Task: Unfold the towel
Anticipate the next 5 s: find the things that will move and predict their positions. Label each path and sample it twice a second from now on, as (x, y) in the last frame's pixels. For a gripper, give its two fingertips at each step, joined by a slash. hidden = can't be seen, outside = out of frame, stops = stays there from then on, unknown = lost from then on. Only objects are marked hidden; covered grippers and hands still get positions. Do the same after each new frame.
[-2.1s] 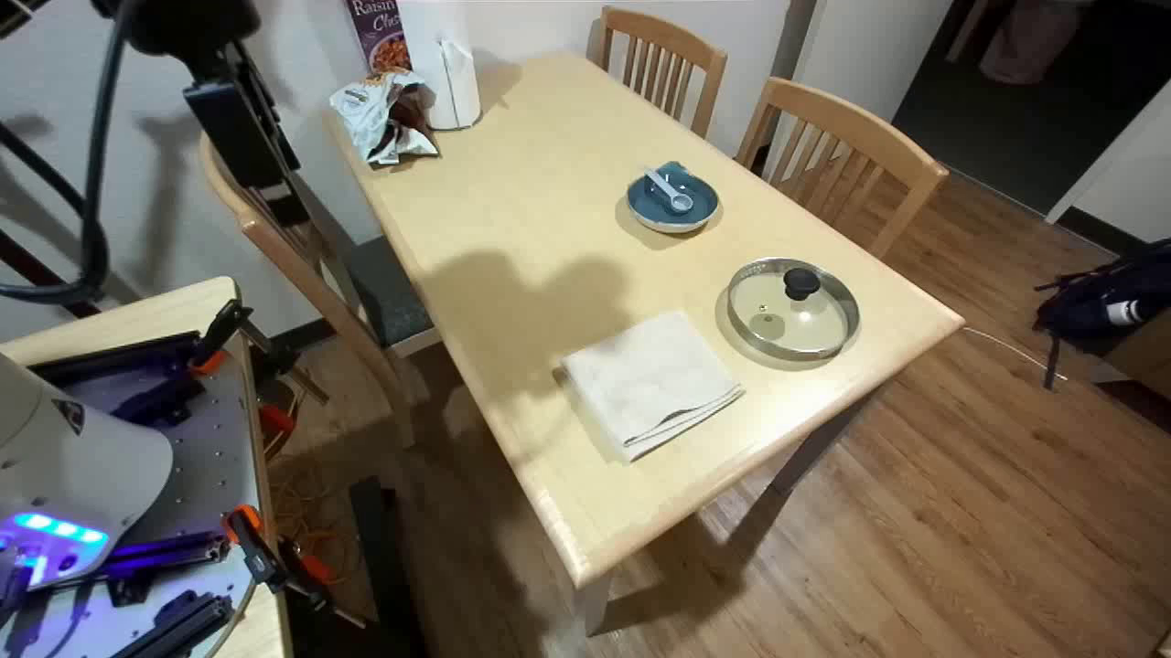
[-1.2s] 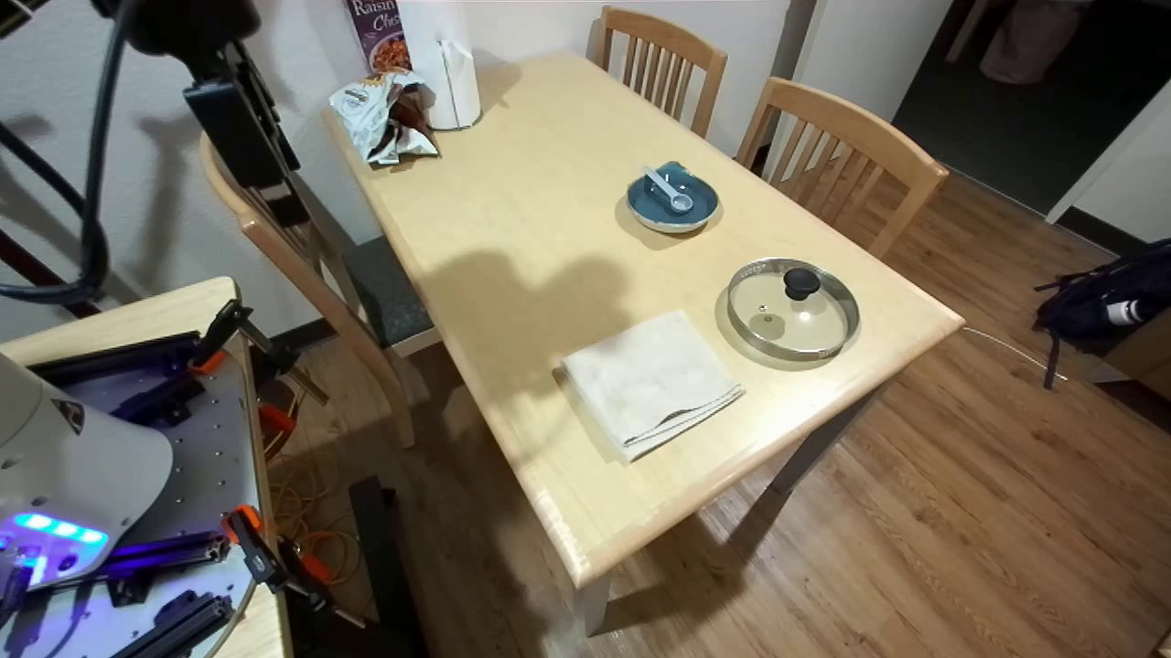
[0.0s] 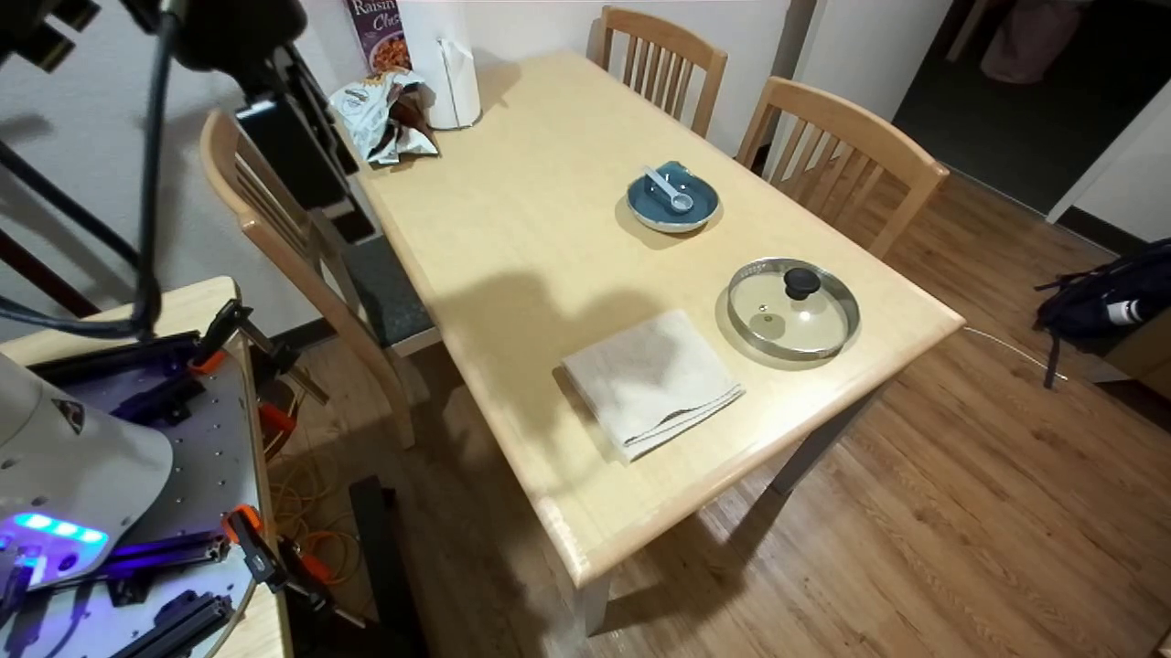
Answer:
gripper: (360, 236)/(349, 178) (493, 357)/(472, 281) (520, 358)/(494, 286) (627, 395)/(593, 326) (661, 497)/(630, 421) (676, 455)/(637, 391) (689, 461)/(647, 406) (706, 470)/(661, 417) (724, 449)/(679, 402) (702, 425)/(663, 388) (693, 425)/(651, 382)

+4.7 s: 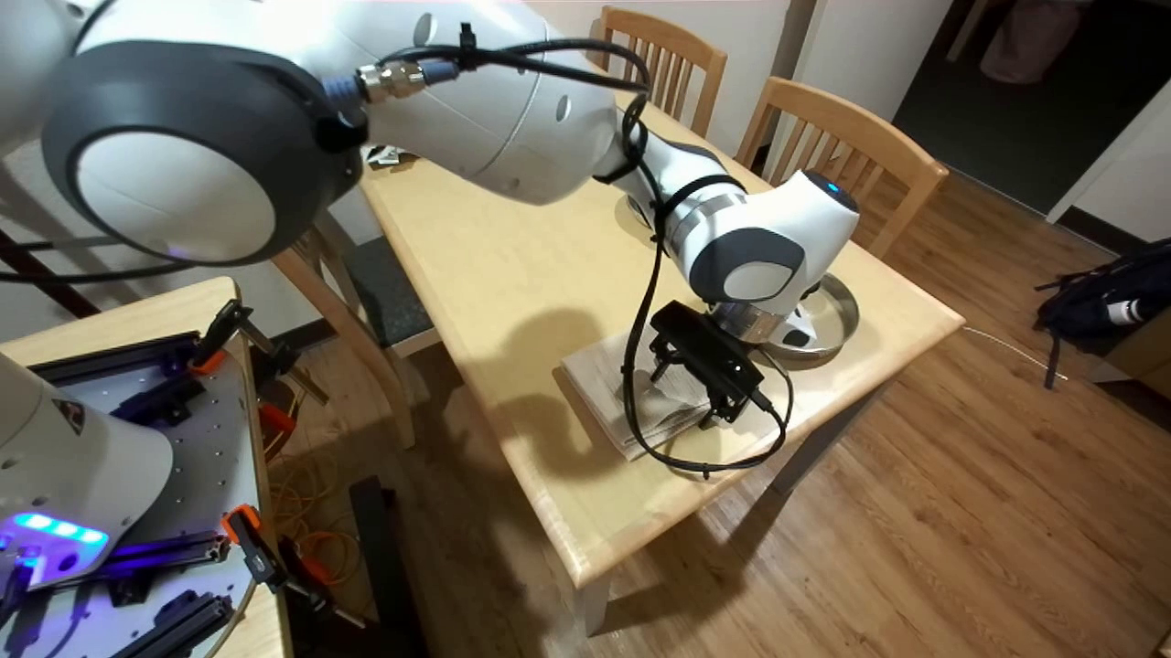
gripper: (700, 424)/(657, 383) (690, 425)/(649, 381) (681, 425)/(643, 379) (675, 435)/(639, 386) (683, 435)/(647, 384) (678, 431)/(642, 382) (677, 427)/(639, 380) (670, 430)/(637, 390) (676, 430)/(637, 383) (675, 425)/(636, 378) (665, 420)/(638, 388)

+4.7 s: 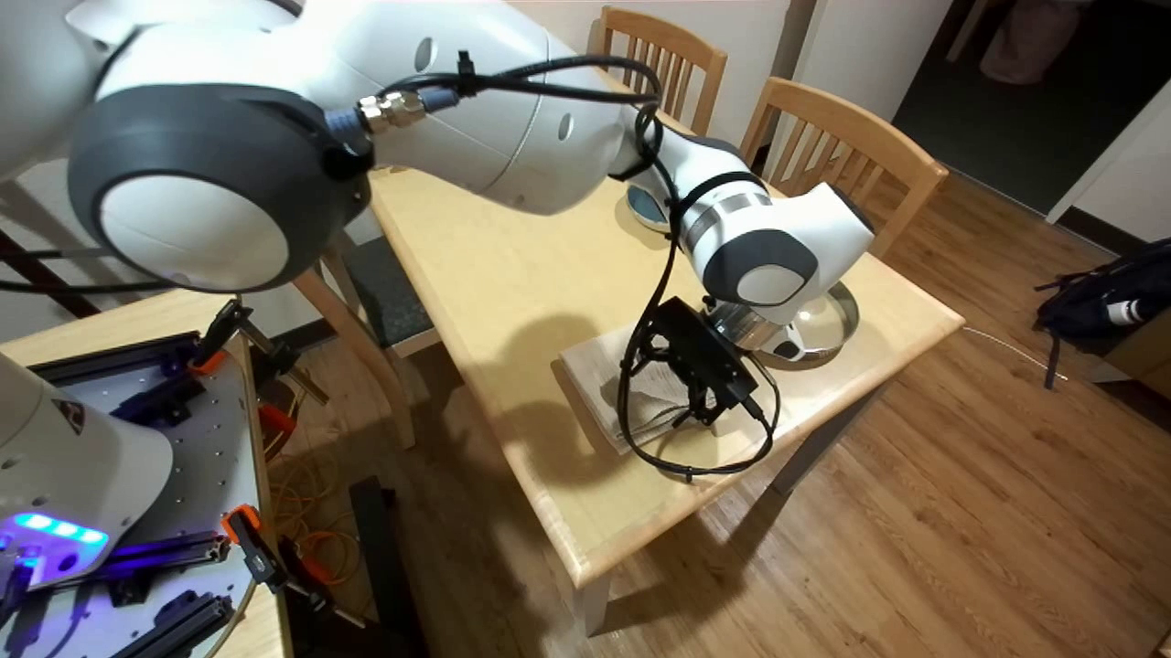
gripper: (674, 424)/(636, 378) (662, 418)/(640, 391) (673, 422)/(635, 377) (670, 411)/(631, 368) (670, 410)/(630, 365) (668, 405)/(628, 361) (671, 409)/(634, 363) (680, 416)/(644, 367) (661, 390)/(623, 345) stops

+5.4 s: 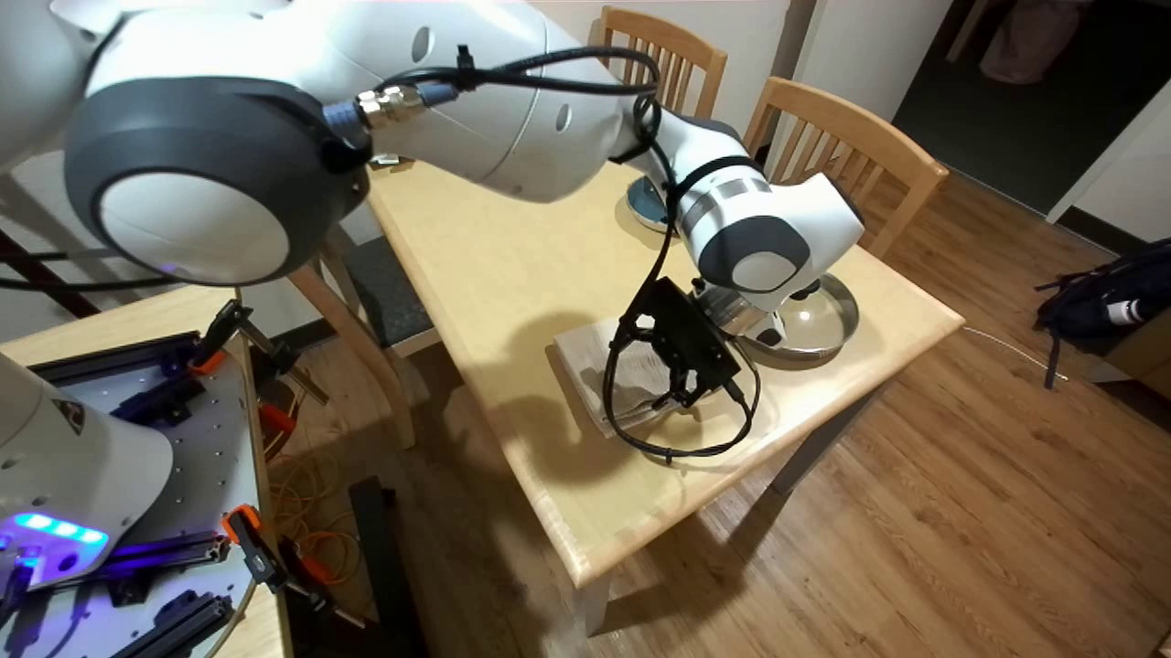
white cloth towel: (640, 364) (640, 364) (639, 362) (639, 362) (646, 366) (653, 370) (659, 372) (658, 365) (653, 355) stops
gripper: (653, 405)/(618, 357) (642, 408)/(615, 370) (628, 399)/(619, 385) (625, 394)/(623, 391) (665, 384)/(663, 381) (670, 356)/(667, 354) (669, 333)/(666, 332) (648, 318)/(646, 318) (636, 309)/(634, 310) (636, 309)/(634, 310) (643, 301)/(641, 302)

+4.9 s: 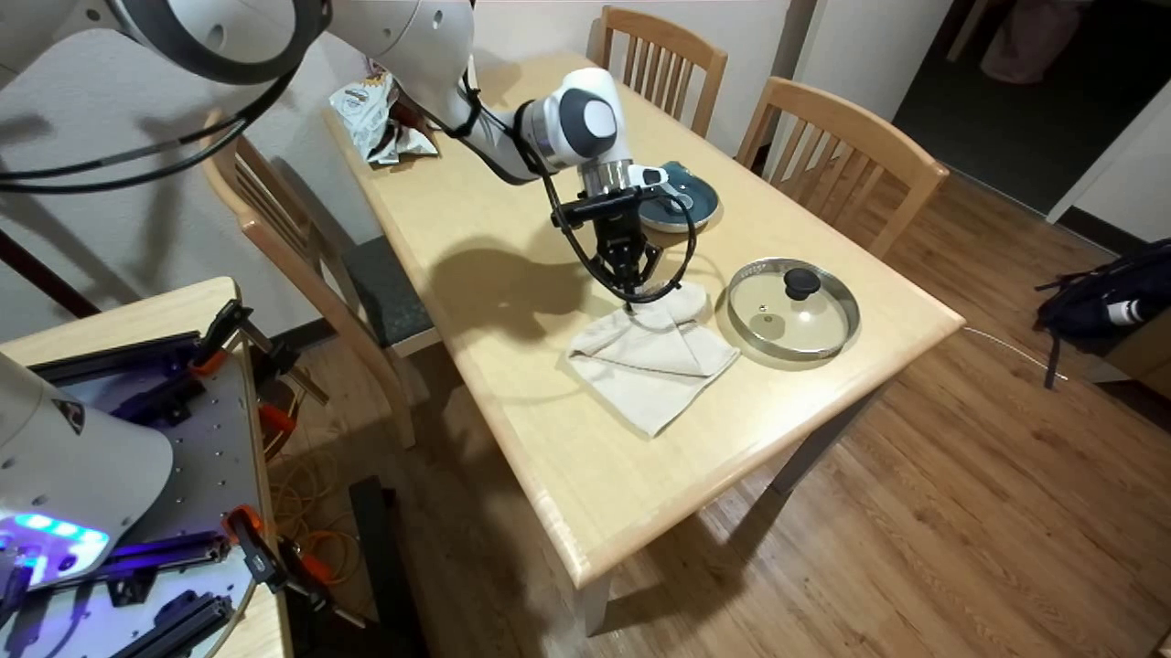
white cloth towel: (653, 355) (663, 321) (666, 285) (651, 271) (636, 258) (626, 249) (617, 244) (603, 239) (593, 235) stops
gripper: (637, 309)/(634, 309) (668, 270)/(666, 271) (669, 206)/(667, 207) (622, 195)/(620, 196) (598, 196)/(596, 198) (600, 197)/(598, 199) (571, 187)/(570, 189) (557, 185)/(555, 187) (557, 185)/(556, 187) (544, 185)/(543, 186) (538, 186)/(537, 188)

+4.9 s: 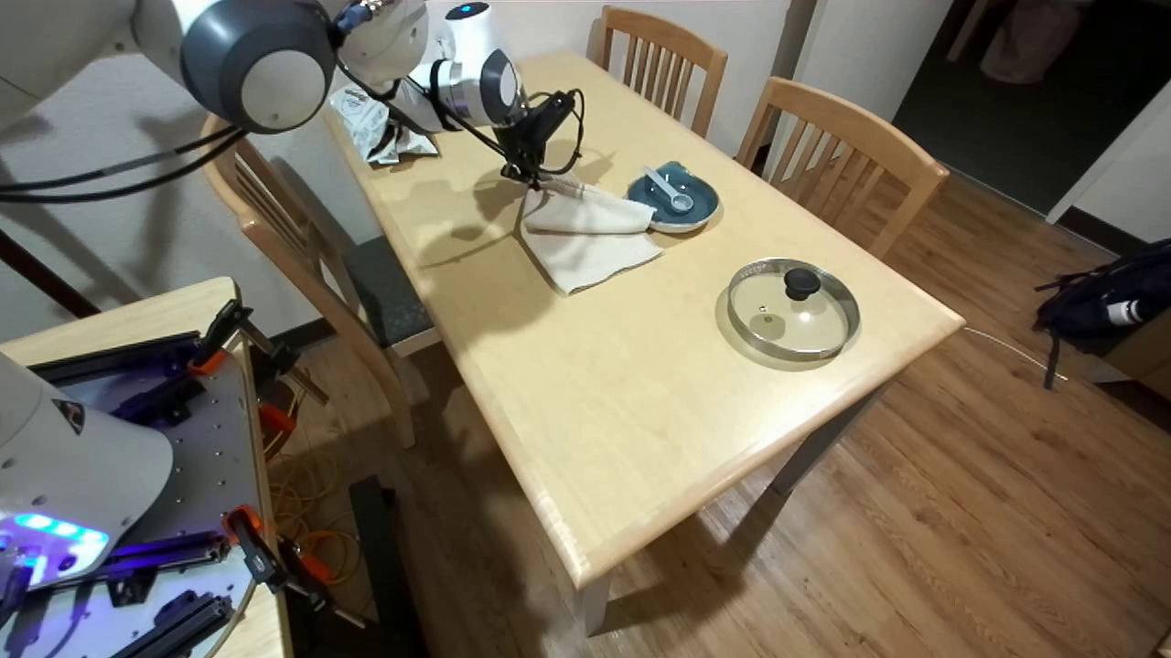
gripper: (538, 186)/(537, 188) (542, 182)/(536, 189) (568, 160)/(552, 183) (566, 152)/(539, 182) (558, 161)/(528, 190) (549, 193)/(515, 212) (531, 213)/(490, 218) (532, 212)/(490, 216) (561, 234)/(518, 242) (572, 264)/(530, 272) (576, 285)/(540, 290)

